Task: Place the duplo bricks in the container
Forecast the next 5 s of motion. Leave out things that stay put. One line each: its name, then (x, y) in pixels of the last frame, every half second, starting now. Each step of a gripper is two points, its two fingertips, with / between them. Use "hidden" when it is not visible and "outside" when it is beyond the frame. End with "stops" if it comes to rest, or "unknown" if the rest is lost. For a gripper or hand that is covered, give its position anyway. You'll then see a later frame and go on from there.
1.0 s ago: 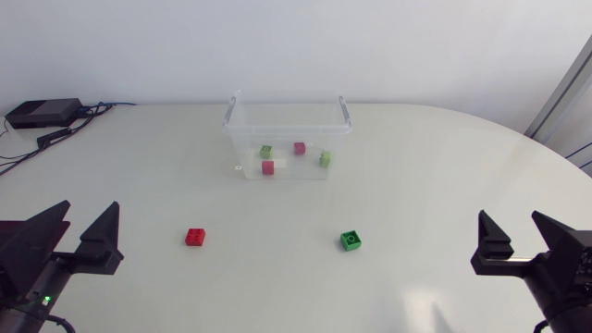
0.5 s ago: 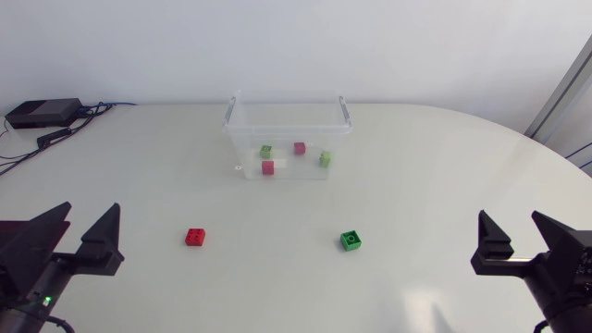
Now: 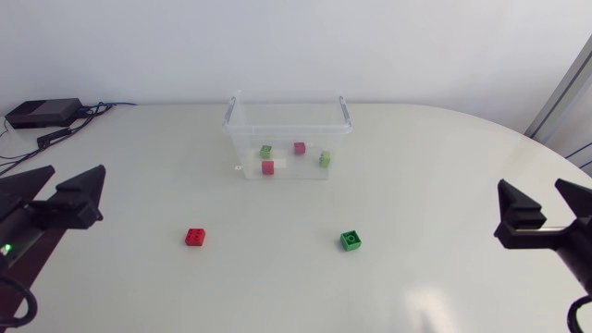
red duplo brick: (195, 237) (195, 237) (195, 237) (195, 237) (195, 237) (192, 231) (186, 206) (188, 162) (205, 110) (240, 105) (252, 93)
dark green duplo brick: (351, 240) (351, 240) (351, 240) (351, 240) (351, 240) (351, 240) (351, 241) (352, 242) hidden (361, 152) (359, 98)
robot's left gripper: (59, 173)/(113, 174) (134, 206)/(176, 210) (170, 234)/(206, 241) (174, 236)/(209, 240) (180, 237)/(203, 238) (190, 240)/(202, 241) (178, 210)/(192, 209) (179, 163)/(193, 162) (201, 113)/(215, 113) (236, 108)/(248, 108) (248, 97)/(259, 97)
robot's right gripper: (490, 187)/(550, 187) (456, 181)/(506, 182) (403, 210)/(441, 204) (380, 216)/(419, 206) (376, 222)/(414, 211) (361, 240)/(396, 226) (338, 245)/(370, 231) (344, 250)/(363, 241) (352, 225)/(364, 221) (353, 159)/(366, 155) (351, 106)/(364, 104)

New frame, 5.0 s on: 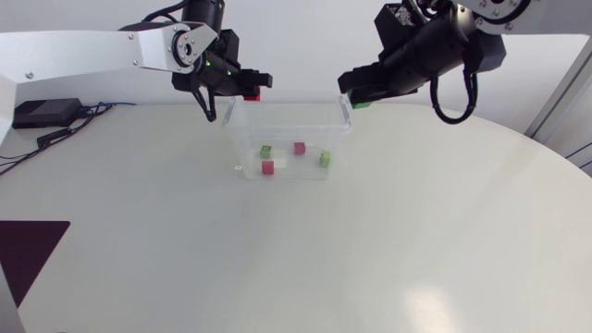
red duplo brick: (252, 93) (256, 123) (260, 152) (263, 169) stops
dark green duplo brick: (359, 98) (347, 80) (335, 62) (322, 50) (310, 47) (299, 61) (295, 146) (294, 163) stops
light green duplo brick: (265, 152) (272, 152) (279, 153) stops
robot's left gripper: (248, 97)/(259, 97) (240, 97)/(270, 98) (190, 38)/(235, 34) (151, 72)/(199, 70) (129, 89)/(178, 87) (125, 92)/(174, 91) (125, 92)/(174, 90) (125, 97)/(174, 96) (101, 103)/(152, 100) (72, 125)/(124, 125) (48, 154)/(104, 154)
robot's right gripper: (351, 106)/(364, 104) (345, 102)/(358, 99) (334, 70)/(347, 68) (314, 51)/(328, 49) (300, 45)/(313, 43) (291, 51)/(305, 49) (283, 60)/(321, 54) (314, 67)/(357, 60) (387, 64)/(440, 58) (443, 111)/(500, 104) (472, 151)/(531, 147)

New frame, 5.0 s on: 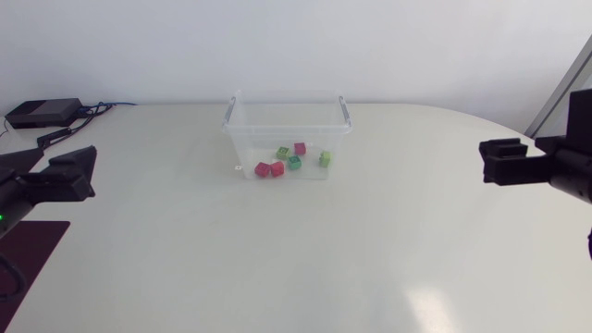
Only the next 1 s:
robot's left gripper: (48, 154)/(104, 154) (39, 174)/(96, 173) (59, 195)/(113, 196)
robot's right gripper: (472, 151)/(531, 147) (489, 178)/(551, 176) (473, 197)/(530, 196)

